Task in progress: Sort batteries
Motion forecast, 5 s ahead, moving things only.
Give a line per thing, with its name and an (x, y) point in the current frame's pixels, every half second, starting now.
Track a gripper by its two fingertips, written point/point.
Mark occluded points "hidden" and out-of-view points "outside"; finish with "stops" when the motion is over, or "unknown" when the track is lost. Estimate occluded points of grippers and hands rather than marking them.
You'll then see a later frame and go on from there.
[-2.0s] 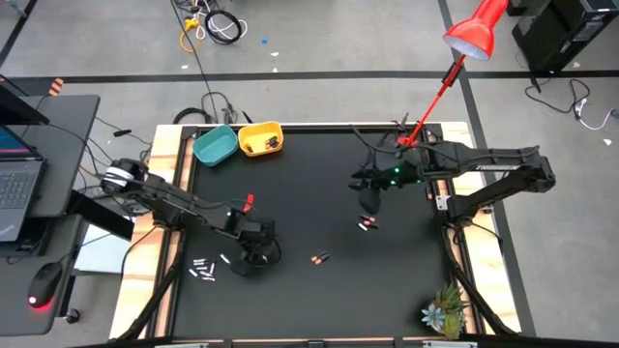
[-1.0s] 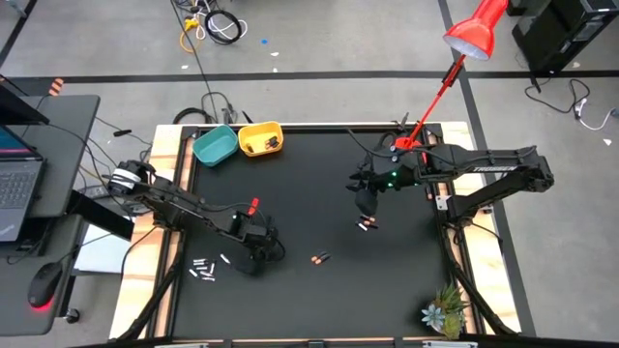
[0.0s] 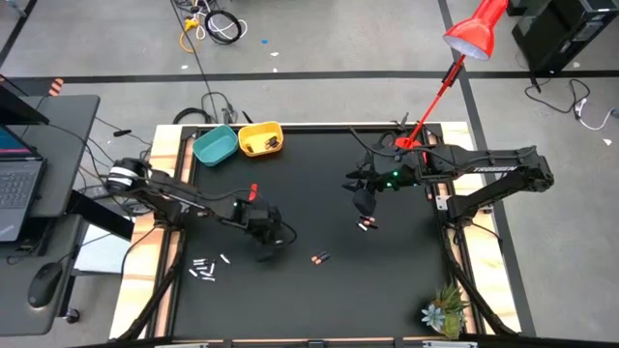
left gripper: (271, 237)/(265, 246) (264, 246)/(261, 250) (258, 221)/(256, 225) (251, 188)/(251, 192) (244, 155)/(246, 159) (223, 142)/(227, 148) (224, 150)/(230, 159) (231, 177)/(232, 188) (226, 213)/(222, 223) (221, 250)/(212, 259) (219, 258)/(209, 266)
right gripper: (344, 176)/(341, 187) (346, 176)/(343, 187) (344, 176)/(341, 187) (342, 176)/(339, 187) (339, 176)/(337, 188) (339, 177)/(337, 188) (340, 173)/(337, 185) (340, 168)/(337, 180) stops

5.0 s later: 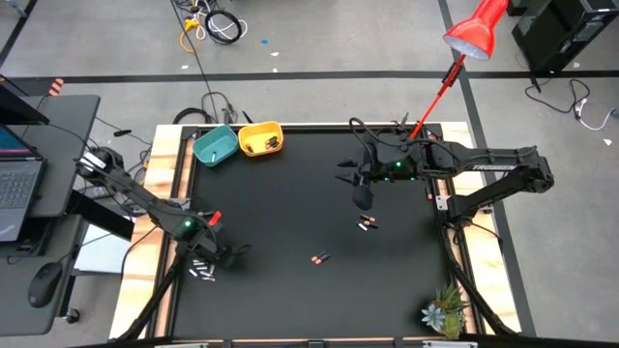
left gripper: (219, 258)/(209, 266) (218, 262)/(208, 268) (216, 266)/(209, 269) (217, 265)/(212, 268) (235, 241)/(232, 245) (245, 211)/(244, 215) (245, 187)/(245, 191) (245, 163)/(245, 167) (243, 153)/(244, 157) stops

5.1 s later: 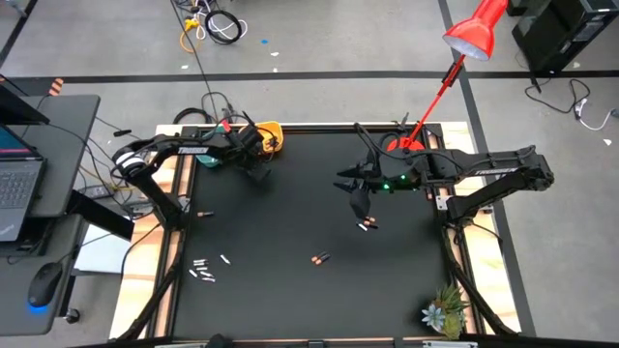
left gripper: (242, 151)/(244, 157) (240, 151)/(243, 158) (235, 150)/(239, 158) (240, 151)/(243, 158) (246, 155)/(248, 163) (249, 158)/(250, 166) (246, 157)/(247, 164) (246, 157)/(247, 162) (246, 157)/(247, 162) (250, 160)/(250, 166) (257, 163)/(257, 170)

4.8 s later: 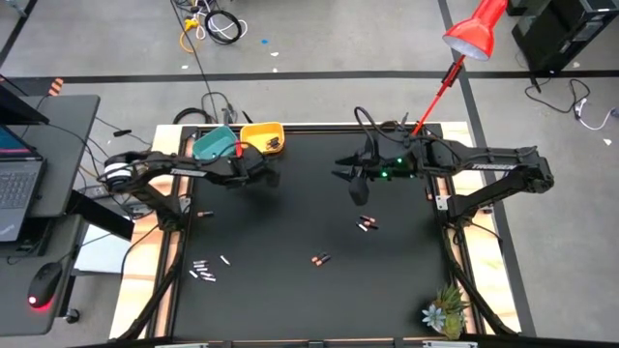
left gripper: (255, 164)/(256, 171) (258, 160)/(259, 168) (253, 155)/(256, 163) (249, 153)/(251, 160) (246, 153)/(249, 159) (246, 154)/(248, 159) (261, 160)/(262, 165) (277, 166)/(277, 171) (293, 172)/(292, 177) (279, 183)/(278, 191) (265, 194)/(263, 204)
right gripper: (335, 161)/(331, 172) (335, 161)/(331, 172) (338, 165)/(335, 176) (339, 166)/(336, 177) (339, 163)/(335, 174) (339, 163)/(335, 174) (340, 166)/(337, 177) (342, 169)/(339, 179) (344, 172)/(341, 182) (335, 176)/(332, 186) (325, 180)/(323, 191)

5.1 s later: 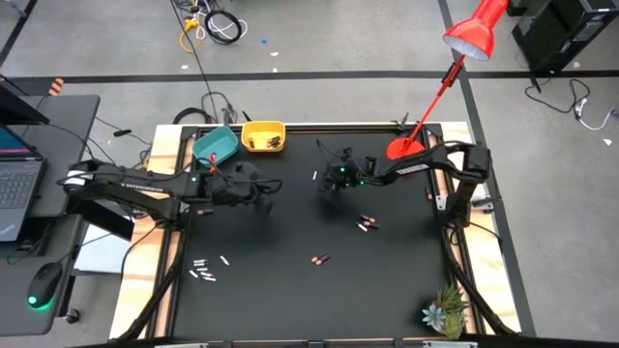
white battery: (314, 175) (326, 181) (338, 186) (345, 189) hidden hidden hidden hidden hidden (312, 171) hidden
left gripper: (262, 196)/(260, 207) (262, 197)/(260, 207) (261, 197)/(259, 208) (261, 197)/(259, 208) (261, 197)/(259, 207) (261, 196)/(259, 207) (263, 195)/(262, 206) (269, 191)/(267, 202) (284, 178)/(286, 188) (306, 156)/(312, 165) (316, 152)/(320, 160)
right gripper: (323, 181)/(321, 191) (333, 182)/(333, 190) (343, 183)/(345, 188) (351, 188)/(353, 192) (354, 198)/(357, 203) (358, 208)/(361, 214) (357, 210)/(359, 215) (350, 197)/(351, 201) (334, 182)/(334, 186) (315, 171)/(315, 174) (312, 166)/(312, 169)

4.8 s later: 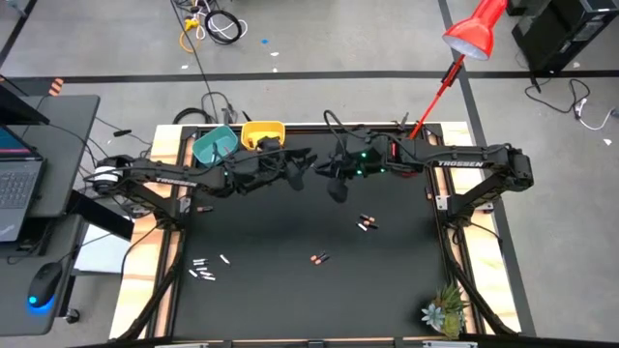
left gripper: (311, 149)/(317, 158) (322, 158)/(325, 163) (314, 152)/(316, 155) (269, 143)/(271, 147) (245, 141)/(249, 147) (226, 145)/(231, 153) (238, 191)/(236, 203) (232, 217)/(227, 227) (226, 244)/(219, 252) (221, 270)/(210, 276) (219, 272)/(209, 278)
right gripper: (313, 168)/(313, 171) (310, 162)/(310, 165) (315, 157)/(311, 166) (333, 160)/(328, 172) (332, 170)/(328, 181) (332, 178)/(328, 189) (335, 173)/(333, 184) (333, 172)/(331, 182) stops

